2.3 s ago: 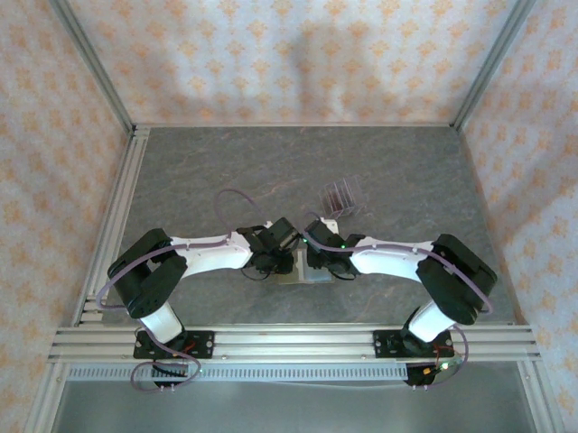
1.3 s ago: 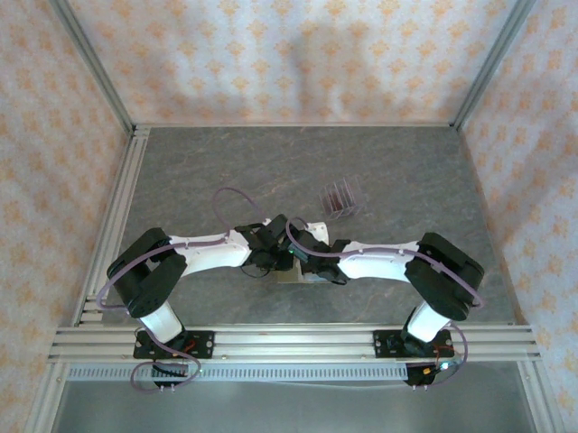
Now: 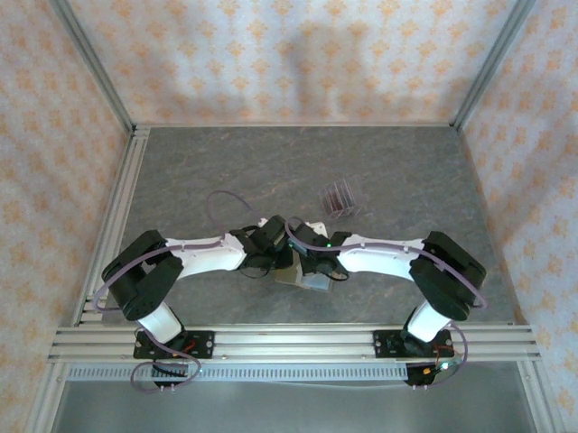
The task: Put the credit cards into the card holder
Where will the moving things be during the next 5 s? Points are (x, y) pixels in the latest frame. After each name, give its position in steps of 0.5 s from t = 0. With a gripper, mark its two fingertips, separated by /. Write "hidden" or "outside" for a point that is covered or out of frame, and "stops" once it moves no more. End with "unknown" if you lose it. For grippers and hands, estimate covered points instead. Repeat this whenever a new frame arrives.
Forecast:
robot's left gripper: (284, 260)/(290, 260) (285, 256)/(291, 255) (288, 256)/(293, 255) (283, 265)/(289, 264) (280, 270)/(284, 269) (281, 270)/(285, 269) (281, 270)/(285, 269) (281, 270)/(285, 269) (281, 270)/(285, 269) (281, 269)/(285, 269) (276, 269)/(280, 268)
robot's right gripper: (315, 259)/(315, 259) (312, 259)/(312, 259) (306, 264)/(311, 263) (296, 247)/(303, 248) (292, 237)/(299, 238) (311, 251)/(321, 252) (312, 263)/(323, 263) (310, 263)/(321, 263) (306, 264)/(316, 264) (293, 263)/(304, 263) (285, 264)/(298, 264)

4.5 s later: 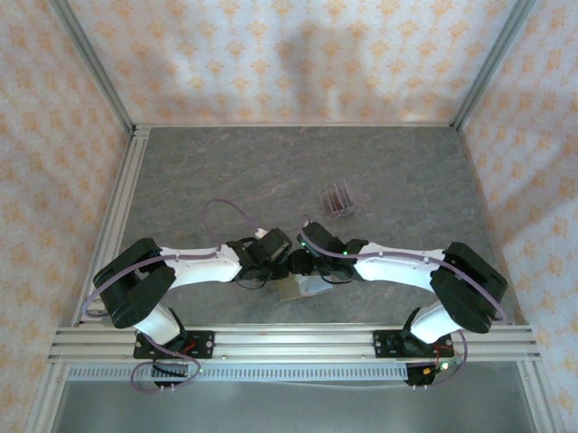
beige card holder with clear sleeves: (303, 278) (299, 278) (295, 279) (294, 278) (294, 277) (293, 273) (293, 266) (297, 264) (299, 263) stops
robot's left gripper: (281, 269)/(285, 269) (275, 269)/(280, 268) (245, 264)/(255, 261) (233, 269)/(249, 265) (255, 275)/(273, 275) (258, 277)/(272, 277) (258, 275)/(270, 275) (267, 266)/(279, 265) (269, 264)/(281, 262) (266, 246)/(279, 243) (264, 243)/(277, 240)
robot's right gripper: (293, 263)/(304, 263) (285, 264)/(298, 264) (274, 267)/(288, 267) (266, 272)/(282, 270) (296, 277)/(302, 276) (305, 271)/(310, 271) (300, 239)/(309, 240) (322, 208)/(335, 211) (332, 196)/(345, 199) (324, 187)/(333, 187) (322, 193)/(331, 193)

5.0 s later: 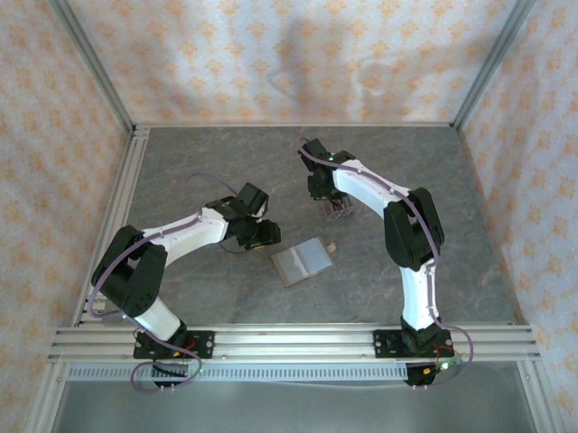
red credit card: (335, 201) (335, 201) (332, 197) (318, 223) (307, 242) (303, 244) (304, 248) (304, 253) (305, 259) (303, 261) (297, 262)
robot's left gripper: (264, 243)/(277, 240) (264, 243)/(277, 240) (264, 244)/(277, 241) (276, 248)/(291, 247) (275, 255)/(288, 254) stops
robot's right gripper: (322, 193)/(331, 192) (325, 197)/(329, 196) (328, 192)/(328, 192) (316, 196)/(316, 196) (309, 237)/(309, 237) (305, 239)/(305, 239) (305, 242)/(305, 242) (303, 243)/(303, 243) (307, 254)/(307, 254) (307, 257)/(307, 257) (303, 259)/(303, 259)

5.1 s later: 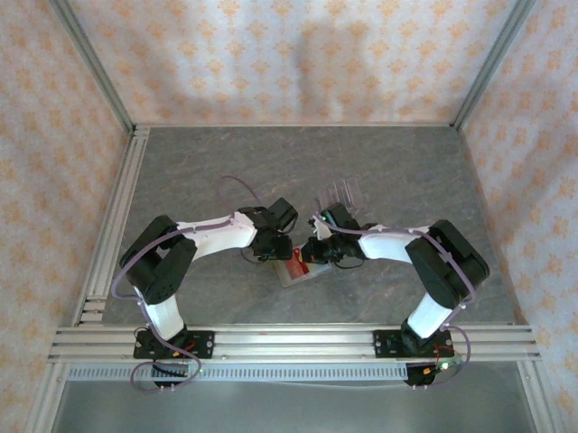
red credit card: (296, 262) (291, 264) (290, 264) (290, 264) (290, 264) (291, 264) (292, 264) (291, 265) (286, 266) stops
robot's left gripper: (274, 256)/(286, 255) (275, 256)/(288, 255) (274, 251)/(286, 249) (275, 250)/(286, 249) (276, 252)/(287, 251) (276, 252)/(287, 251) (275, 256)/(286, 255) (278, 255)/(288, 253) (274, 255)/(284, 252) (266, 257)/(276, 252) (264, 256)/(274, 251)
robot's right gripper: (302, 259)/(302, 259) (296, 259)/(297, 259) (294, 254)/(302, 255) (304, 240)/(313, 239) (307, 251)/(317, 248) (307, 251)/(309, 251) (308, 249)/(308, 249) (299, 257)/(304, 256) (290, 253)/(298, 253) (274, 242)/(281, 243) (284, 227)/(294, 228)

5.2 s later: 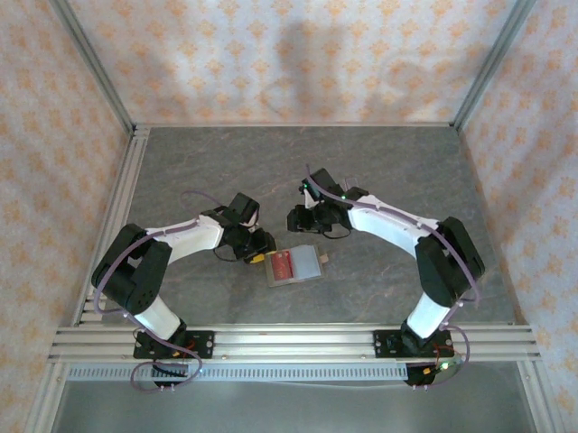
robot's left gripper: (263, 256)/(274, 251) (263, 257)/(273, 252) (263, 257)/(273, 253) (264, 258)/(274, 253) (264, 258)/(274, 253) (264, 257)/(275, 252) (265, 256)/(276, 251) (265, 257)/(276, 253) (266, 258)/(276, 253) (255, 256)/(268, 251) (237, 246)/(256, 240)
robot's right gripper: (291, 226)/(301, 227) (294, 243)/(304, 242) (297, 253)/(307, 251) (280, 253)/(291, 253) (291, 246)/(303, 245) (297, 250)/(309, 247) (300, 255)/(307, 253) (295, 248)/(295, 248) (279, 245)/(285, 245) (274, 242)/(280, 243) (264, 233)/(274, 234)

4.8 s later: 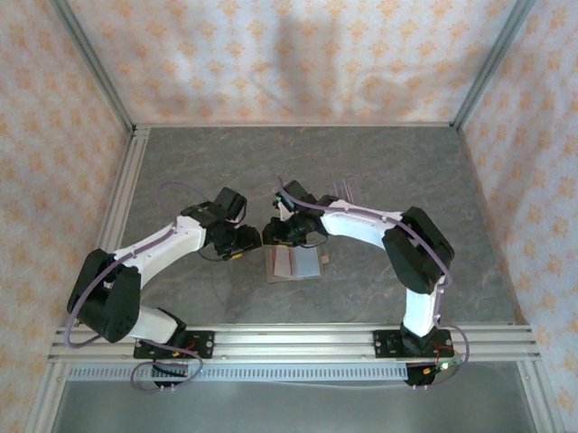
robot's left gripper: (242, 252)/(258, 246) (248, 245)/(268, 240) (265, 247)/(286, 247) (266, 246)/(285, 249) (269, 247)/(287, 250) stops
robot's right gripper: (265, 243)/(274, 244) (299, 191)/(308, 192) (334, 170)/(340, 170) (326, 168)/(330, 167) (329, 177)/(333, 177) (328, 183)/(335, 182) (328, 184)/(335, 183) (333, 190)/(341, 188) (335, 201)/(343, 199) (337, 203)/(343, 201) (338, 206)/(343, 205)

